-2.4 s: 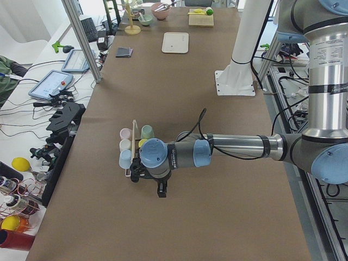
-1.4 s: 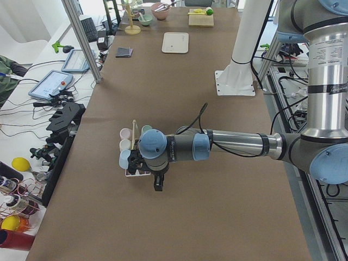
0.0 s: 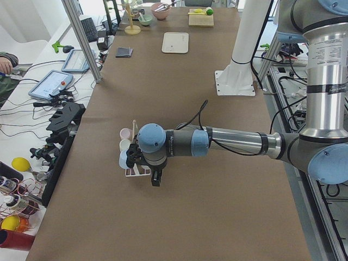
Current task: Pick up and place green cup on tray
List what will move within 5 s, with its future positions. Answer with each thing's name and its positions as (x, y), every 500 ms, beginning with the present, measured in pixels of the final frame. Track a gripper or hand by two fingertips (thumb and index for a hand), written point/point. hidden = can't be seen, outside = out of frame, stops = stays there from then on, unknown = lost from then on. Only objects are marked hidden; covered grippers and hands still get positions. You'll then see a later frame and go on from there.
person's hand: (7, 69)/(10, 73) outside outside outside outside outside outside (9, 80)/(14, 85) (12, 80)/(15, 84) (15, 80)/(17, 83) outside
robot's left gripper: (158, 181)/(161, 161) (156, 181)/(163, 162) (151, 174)/(160, 155) (146, 160)/(156, 144) (140, 147)/(153, 135) (138, 132)/(152, 124) (138, 125)/(154, 123) (138, 117)/(154, 121) (142, 115)/(157, 122) (145, 118)/(159, 127) (142, 119)/(155, 129)
robot's right gripper: (173, 6)/(174, 1) (173, 6)/(175, 1) (172, 5)/(173, 1) (172, 8)/(173, 4) (172, 18)/(172, 14) (169, 29)/(169, 25) (170, 33)/(170, 28) (172, 33)/(172, 29) (176, 35)/(176, 31) (177, 36)/(177, 33) (179, 34)/(179, 34)

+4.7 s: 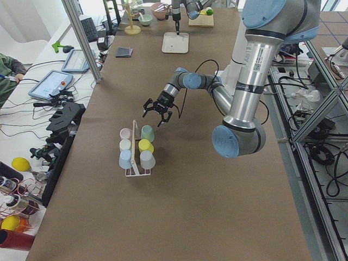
green cup: (147, 133) (147, 133) (147, 133) (147, 133) (147, 133) (147, 133) (147, 134) (146, 131) (144, 128) (143, 121) (142, 112)
cream tray: (176, 42) (174, 49) (172, 55) (170, 62) (167, 76) (169, 77) (171, 79) (171, 81) stops
robot's left gripper: (143, 119)/(157, 127) (141, 120)/(154, 130) (143, 125)/(155, 134) (144, 129)/(155, 138) (144, 132)/(155, 141) (144, 132)/(155, 141) (144, 133)/(153, 140) (143, 131)/(151, 138) (142, 127)/(150, 134) (141, 122)/(149, 129) (139, 113)/(147, 121)
robot's right gripper: (178, 35)/(178, 33) (179, 34)/(179, 34) (176, 37)/(176, 36) (172, 51)/(171, 50) (171, 61)/(171, 61) (172, 65)/(172, 65) (173, 66)/(173, 66) (174, 64)/(175, 62) (168, 55)/(169, 51) (165, 37)/(166, 34) (172, 20)/(172, 17)

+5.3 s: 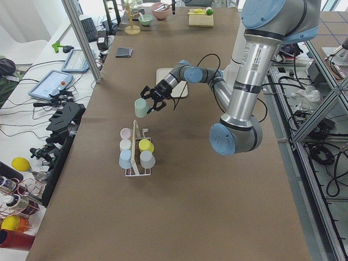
green cup: (141, 108) (141, 94) (142, 84) (146, 81) (150, 76) (157, 67) (163, 62) (164, 69) (165, 72) (166, 74) (168, 76)
robot's left gripper: (138, 102)/(146, 110) (138, 88)/(146, 97) (139, 80)/(145, 88) (141, 71)/(148, 79) (148, 70)/(155, 75) (157, 59)/(165, 60) (158, 57)/(166, 56) (160, 65)/(168, 62) (161, 70)/(169, 67) (164, 71)/(171, 68) (164, 73)/(172, 70)
robot's right gripper: (174, 13)/(174, 8) (175, 8)/(175, 2) (176, 8)/(175, 3) (175, 8)/(174, 2) (175, 8)/(174, 3) (175, 8)/(175, 3) (175, 8)/(175, 3) (176, 8)/(176, 3) stops

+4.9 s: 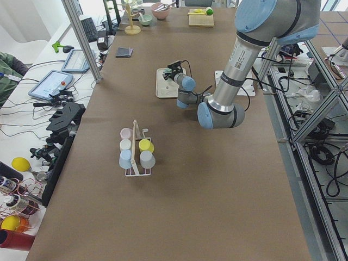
robot's left gripper: (164, 73)/(172, 70) (163, 77)/(173, 72) (163, 77)/(174, 73) (162, 69)/(173, 65) (153, 69)/(163, 65) (141, 75)/(152, 75) (133, 82)/(144, 85) (131, 89)/(143, 89) (126, 107)/(138, 99) (133, 143)/(141, 128) (149, 180)/(157, 161)

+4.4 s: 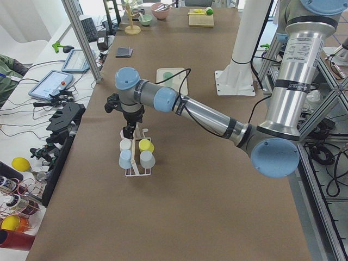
person's hand: outside outside outside outside outside outside outside outside (33, 51)/(38, 48) (42, 47)/(46, 45) (54, 43)/(57, 40)
robot's left gripper: (131, 137)/(140, 122) (147, 175)/(154, 157) (161, 194)/(167, 174) stops

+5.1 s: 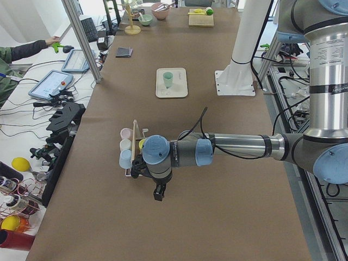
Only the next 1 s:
green-handled reacher tool: (61, 39) (60, 39) (55, 31)

